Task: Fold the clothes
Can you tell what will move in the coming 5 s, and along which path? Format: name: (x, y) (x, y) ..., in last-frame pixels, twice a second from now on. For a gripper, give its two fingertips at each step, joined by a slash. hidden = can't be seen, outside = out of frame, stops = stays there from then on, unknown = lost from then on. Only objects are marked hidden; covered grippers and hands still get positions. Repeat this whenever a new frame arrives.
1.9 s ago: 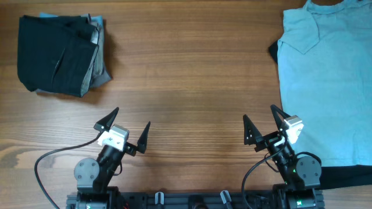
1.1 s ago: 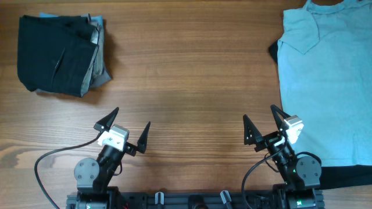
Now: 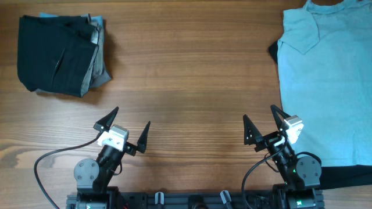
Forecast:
light blue t-shirt: (329, 84) (329, 84) (329, 84) (329, 84) (329, 84) (329, 84) (329, 84) (330, 85) (328, 89) (295, 90) (256, 102)
robot's left gripper: (118, 108)/(147, 121) (119, 105)/(148, 120) (98, 87)/(131, 92) (104, 72)/(134, 71) (113, 78)/(141, 76) (114, 77)/(142, 76) (117, 77)/(139, 76) (118, 77)/(138, 76) (117, 73)/(139, 72) (90, 71)/(120, 70) (77, 72)/(109, 70)
robot's right gripper: (245, 116)/(271, 106) (247, 117)/(272, 104) (243, 95)/(268, 92) (235, 67)/(260, 65) (297, 27)/(317, 39) (294, 39)/(310, 52) (295, 39)/(305, 49) (295, 40)/(295, 40) outside (191, 46)/(193, 45) (174, 60)/(205, 53)

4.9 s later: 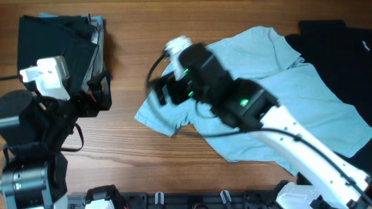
light blue t-shirt: (256, 102) (256, 102) (256, 102) (254, 102) (235, 100) (207, 102) (207, 102) (207, 102) (205, 101) (195, 98) (185, 94)
robot's left gripper: (72, 74)/(106, 72) (140, 64)/(164, 69) (171, 61)/(184, 68) (174, 69)/(174, 70) (133, 80)/(133, 80) (95, 70)/(116, 68) (130, 45)/(153, 49) (156, 49)/(171, 55) (158, 56)/(158, 56) (97, 40)/(104, 37) (89, 36)/(107, 32)
robot's right gripper: (152, 81)/(182, 67) (235, 35)/(262, 40) (235, 50)/(261, 57) (239, 58)/(266, 65) (244, 60)/(273, 67) (237, 64)/(265, 71) (234, 62)/(262, 69) (231, 68)/(260, 75) (231, 69)/(259, 76) (232, 68)/(261, 76) (268, 60)/(270, 61)

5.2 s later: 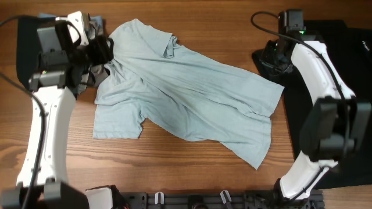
light blue t-shirt: (181, 93) (181, 93) (181, 93) (181, 93) (187, 90) (201, 82) (214, 73) stops
black t-shirt: (330, 101) (331, 101) (338, 106) stops
robot's left gripper: (96, 49)/(113, 45) (115, 76)/(134, 73) (120, 74)/(142, 71) (117, 73)/(142, 71) (116, 74)/(141, 71) (115, 73)/(140, 71) (112, 90)/(136, 87) (120, 110)/(137, 107) (125, 111)/(125, 111) (118, 113)/(118, 113) (118, 110)/(118, 110)
robot's right gripper: (268, 62)/(272, 64) (286, 73)/(287, 74) (321, 77)/(333, 89) (275, 85)/(290, 93) (275, 87)/(275, 87) outside (295, 21)/(321, 31) (275, 46)/(298, 59) (271, 66)/(293, 78) (293, 89)/(308, 99) (288, 116)/(303, 127)

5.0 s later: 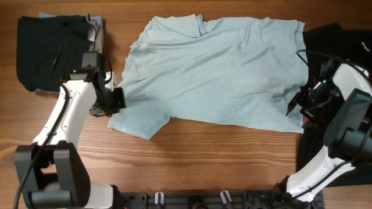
light blue t-shirt: (213, 74) (212, 74) (214, 70) (230, 74) (249, 96) (252, 98) (252, 98) (252, 98) (252, 97) (240, 87) (195, 85)
robot's left gripper: (118, 110)/(118, 110) (118, 110)/(118, 110) (120, 93)/(120, 93) (20, 49)/(20, 49) (68, 78)/(85, 77) (161, 96)/(173, 97) (186, 120)/(198, 127) (196, 118)/(209, 125) (200, 127)/(200, 127) (160, 73)/(161, 73) (50, 31)/(50, 31)
robot's right gripper: (288, 116)/(303, 127) (292, 126)/(296, 129) (307, 99)/(307, 99) (362, 64)/(362, 64) (357, 68)/(357, 68) (355, 66)/(355, 66) (355, 63)/(355, 63) (352, 62)/(353, 62) (352, 62)/(353, 62) (353, 62)/(353, 62) (344, 77)/(345, 77)

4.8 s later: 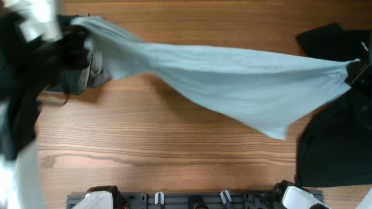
light blue t-shirt: (224, 75) (151, 100) (212, 58) (205, 46) (196, 39) (170, 62) (185, 74) (217, 26) (195, 26) (202, 45) (202, 49)
robot's left gripper: (83, 28)/(83, 28) (33, 47)/(33, 47) outside outside (106, 16)/(106, 16) (20, 27)/(20, 27) outside outside outside (124, 51)/(124, 51) (123, 66)/(123, 66)
robot's right gripper: (350, 66)/(350, 66) (342, 79)/(342, 79) outside outside (292, 26)/(292, 27) (331, 41)/(331, 41) (317, 14)/(317, 14) outside (304, 11)/(305, 12) (285, 61)/(286, 62) (286, 65)/(287, 65)

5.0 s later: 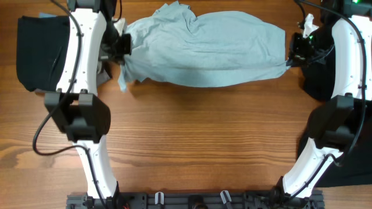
light blue t-shirt: (202, 49) (199, 63) (200, 72) (198, 80) (196, 82) (196, 82) (196, 82) (205, 84) (214, 86) stops
robot's left gripper: (123, 66)/(123, 66) (121, 91)/(121, 91) (115, 118)/(115, 118) (96, 121)/(100, 120) (95, 122)/(107, 117) (107, 96)/(110, 95) (108, 81)/(108, 81) (108, 81)/(110, 80) (104, 75)/(112, 73) (118, 56)/(118, 56) (132, 61)/(132, 61)
robot's right gripper: (286, 65)/(287, 65) (279, 87)/(281, 88) (285, 118)/(288, 120) (294, 121)/(301, 123) (284, 112)/(304, 119) (279, 59)/(283, 61) (267, 69)/(284, 75) (280, 80)/(280, 80) (303, 84)/(312, 87) (302, 63)/(316, 70) (263, 59)/(277, 64)

